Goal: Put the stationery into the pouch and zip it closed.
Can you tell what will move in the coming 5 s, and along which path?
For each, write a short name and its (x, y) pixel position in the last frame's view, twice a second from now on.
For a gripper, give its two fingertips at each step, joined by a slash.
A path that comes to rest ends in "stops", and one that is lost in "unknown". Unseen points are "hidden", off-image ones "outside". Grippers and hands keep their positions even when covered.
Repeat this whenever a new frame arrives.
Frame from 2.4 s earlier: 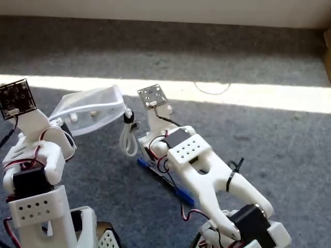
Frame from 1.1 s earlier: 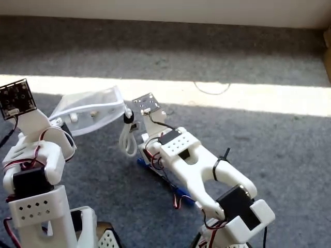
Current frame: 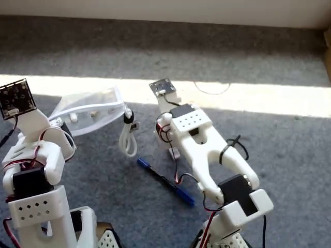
small lilac eraser: (171, 148) (169, 148) (168, 147) hidden hidden hidden (136, 132) (118, 130) (118, 119) (113, 118) (107, 119)
right gripper: (162, 147)/(178, 138) (161, 146)/(175, 140) (161, 145)/(171, 141) (159, 140)/(169, 136) (155, 138)/(165, 132) (143, 139)/(155, 132) (128, 136)/(141, 128) (110, 133)/(124, 123) (107, 120)/(121, 110) (102, 117)/(114, 108) (96, 117)/(106, 108)

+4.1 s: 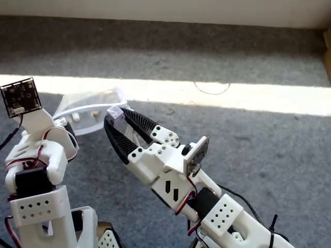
translucent zipper pouch: (91, 110) (92, 111) (92, 112) (93, 113) (93, 112) (92, 112) (92, 112) (91, 112) (89, 112) (83, 111) (80, 110)
small lilac eraser: (117, 117) (112, 118) (106, 119) (105, 120) (105, 120) (94, 119) (85, 118) (83, 118) (81, 119) (76, 119) (74, 119)
coiled white cable zipper pull: (132, 133) (132, 134) (132, 136) (132, 136) (132, 135) (132, 134) (132, 135) (132, 135) (131, 136) (127, 135) (124, 134)
left gripper: (61, 119)/(65, 120) (61, 119)/(66, 120) (62, 119)/(67, 120) (62, 119)/(67, 120) (62, 119)/(67, 120) (62, 119)/(66, 120) (61, 119)/(66, 120) (61, 119)/(65, 120) (58, 120)/(63, 121) (52, 121)/(57, 122) (49, 121)/(54, 122)
right gripper: (106, 117)/(121, 107) (100, 117)/(113, 108) (95, 117)/(105, 108) (94, 118)/(102, 109) (95, 118)/(104, 107) (97, 117)/(107, 105) (111, 119)/(121, 107) (133, 122)/(144, 113) (145, 129)/(157, 120) (142, 149)/(154, 140) (143, 170)/(155, 160)

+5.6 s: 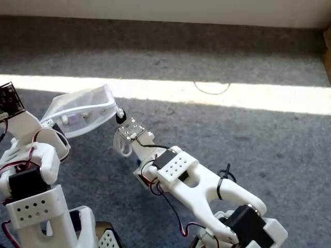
translucent zipper pouch: (80, 110) (80, 110) (80, 110) (80, 110) (80, 110) (81, 110) (84, 109) (88, 109) (102, 110) (107, 111) (107, 111)
small lilac eraser: (74, 119) (74, 119) (74, 119) (74, 119) (74, 119) (75, 119) (77, 118) (80, 117) (94, 115) (98, 115) (98, 115)
blue and black pen: (166, 182) (162, 186) (165, 184) (179, 168) (185, 166) (186, 165) (183, 156) (179, 146) (173, 142) (168, 131) (150, 132)
coiled white cable zipper pull: (122, 133) (122, 133) (121, 133) (122, 133) (122, 133) (123, 133) (126, 132) (129, 132) (144, 135) (147, 136) (146, 136)
left gripper: (49, 121)/(54, 122) (49, 121)/(54, 122) (49, 121)/(54, 122) (49, 121)/(53, 122) (50, 121)/(54, 122) (50, 121)/(55, 122) (54, 120)/(59, 121) (58, 119)/(63, 120) (72, 117)/(76, 118) (75, 116)/(80, 117) (75, 116)/(80, 117)
right gripper: (147, 179)/(160, 169) (149, 179)/(156, 173) (152, 173)/(157, 168) (168, 156)/(174, 152) (174, 155)/(180, 151) (174, 154)/(180, 150) (173, 144)/(178, 141) (171, 134)/(176, 132) (165, 128)/(172, 125) (161, 116)/(170, 112) (143, 119)/(153, 114)

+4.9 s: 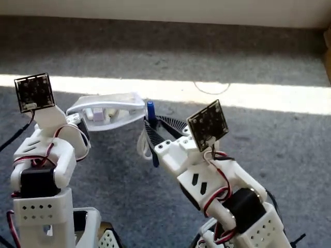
blue and black pen: (153, 134) (137, 126) (128, 116) (125, 108) (116, 110) (107, 115) (110, 114) (113, 113) stops
right gripper: (145, 119)/(155, 115) (132, 116)/(145, 110) (125, 110)/(138, 104) (121, 102)/(132, 96) (111, 106)/(121, 100) (104, 117)/(112, 108) (120, 118)/(131, 109) (135, 118)/(150, 109) (145, 121)/(161, 112) (145, 127)/(160, 119) (144, 125)/(159, 118)

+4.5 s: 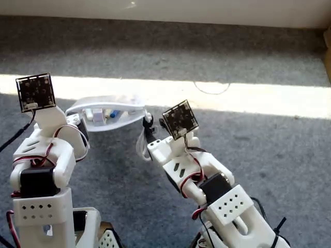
coiled white cable zipper pull: (145, 136) (146, 136) (146, 136) (146, 136) (145, 136) (142, 137) (145, 137) (146, 137) (147, 139) (150, 142) (153, 145)
right gripper: (145, 127)/(160, 119) (144, 125)/(159, 118) (142, 124)/(157, 116) (140, 121)/(154, 112) (139, 117)/(151, 107) (139, 116)/(148, 108) (140, 120)/(153, 113) (141, 121)/(152, 113) (141, 122)/(151, 114) (143, 126)/(153, 118) (144, 130)/(154, 122)

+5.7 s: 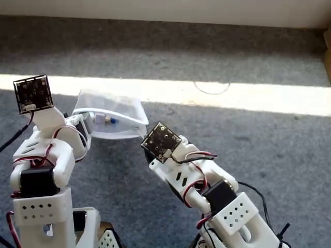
translucent zipper pouch: (111, 114) (119, 106) (145, 108) (169, 114) (180, 116) (185, 114) (187, 112) (188, 111) (189, 109) (189, 109) (187, 105)
coiled white cable zipper pull: hidden hidden (162, 171) (164, 172) (171, 158) (176, 152) (179, 150) (180, 149) (181, 148) (182, 148) (191, 141)
left gripper: (66, 113)/(94, 115) (84, 102)/(111, 104) (119, 105)/(147, 111) (143, 110)/(171, 121) (134, 110)/(163, 123) (136, 117)/(158, 137) (145, 123)/(160, 149) (159, 125)/(168, 151) (166, 123)/(175, 149) (170, 123)/(177, 145) (172, 124)/(177, 137)
right gripper: (144, 145)/(152, 136) (142, 164)/(148, 154) (146, 165)/(154, 155) (150, 164)/(158, 155) (159, 148)/(168, 141) (168, 141)/(177, 134) (173, 138)/(183, 132) (173, 138)/(184, 132) (175, 137)/(186, 131) (175, 137)/(186, 131) (182, 129)/(193, 124)

